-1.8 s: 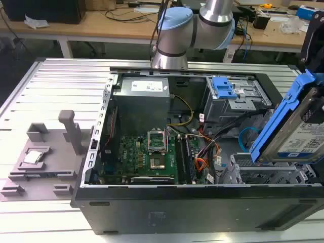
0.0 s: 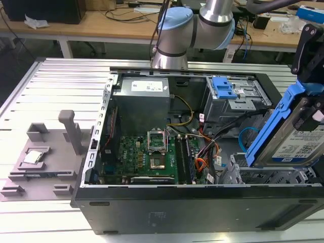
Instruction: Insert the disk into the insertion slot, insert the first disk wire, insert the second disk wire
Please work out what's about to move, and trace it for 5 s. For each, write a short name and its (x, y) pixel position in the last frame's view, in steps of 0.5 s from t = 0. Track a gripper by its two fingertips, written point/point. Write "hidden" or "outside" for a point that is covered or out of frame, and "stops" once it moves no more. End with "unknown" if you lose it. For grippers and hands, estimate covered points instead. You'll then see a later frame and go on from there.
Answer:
hard disk in blue caddy: (302, 127) (300, 128) (298, 128) (295, 128) (290, 125) (286, 125) (284, 129) (281, 132) (278, 136) (276, 139) (274, 141)
gripper: (295, 109)/(305, 123) (294, 111)/(304, 124) (292, 112)/(301, 126) (287, 111)/(296, 124) (282, 107)/(291, 119) (279, 110)/(288, 122) (278, 110)/(286, 122) (276, 113)/(283, 125) (272, 119)/(279, 131) (270, 122)/(277, 133) (268, 124)/(275, 135)

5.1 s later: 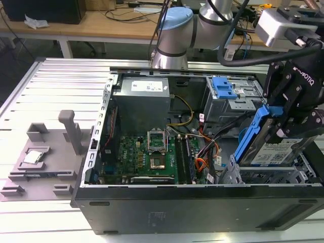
hard disk in blue caddy: (274, 141) (272, 143) (271, 145) (269, 147) (268, 149) (266, 153) (260, 168) (257, 174) stops
gripper: (268, 124)/(275, 136) (267, 126)/(274, 137) (266, 128)/(273, 139) (265, 129)/(271, 141) (263, 132)/(270, 143) (263, 132)/(269, 144) (262, 131)/(270, 145) (262, 130)/(270, 145) (265, 136)/(267, 140) stops

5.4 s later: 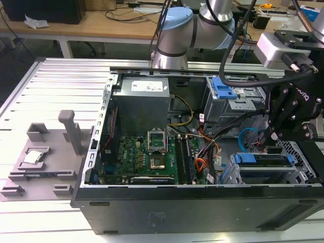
gripper: (269, 138)/(269, 138) (274, 138)/(274, 138) (274, 139)/(274, 140) (274, 140)/(274, 140) (274, 140)/(274, 140) (274, 140)/(274, 140) (273, 139)/(275, 142) (272, 135)/(278, 146) (274, 138)/(279, 149) (273, 140)/(278, 151) (274, 143)/(277, 148)

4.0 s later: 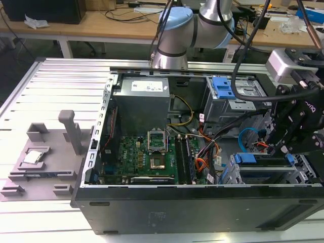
gripper: (274, 138)/(279, 149) (273, 140)/(278, 151) (274, 143)/(277, 148) (275, 144)/(276, 147) (277, 145)/(278, 148) (276, 145)/(277, 148) (275, 146)/(276, 149) stops

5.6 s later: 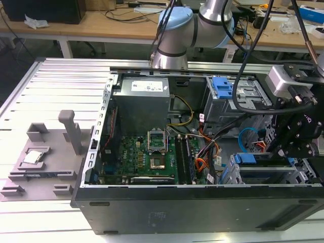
gripper: (274, 146)/(277, 152) (279, 139)/(282, 145) (284, 135)/(285, 135) (287, 132)/(287, 132) (287, 132)/(287, 132) (287, 132)/(287, 132) (287, 132)/(287, 132) (287, 132)/(288, 132) (287, 131)/(289, 134) (283, 125)/(294, 138) (284, 119)/(295, 132)

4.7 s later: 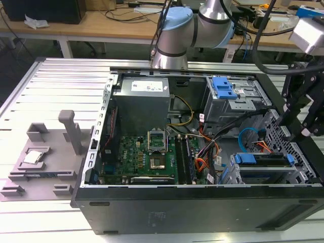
gripper: (285, 122)/(295, 135) (282, 117)/(292, 130) (273, 111)/(282, 123) (265, 113)/(274, 125) (259, 119)/(267, 131) (258, 122)/(266, 134) (258, 123)/(266, 134) (260, 127)/(263, 131) (260, 127)/(263, 132) (260, 129)/(265, 136) (262, 131)/(264, 134)

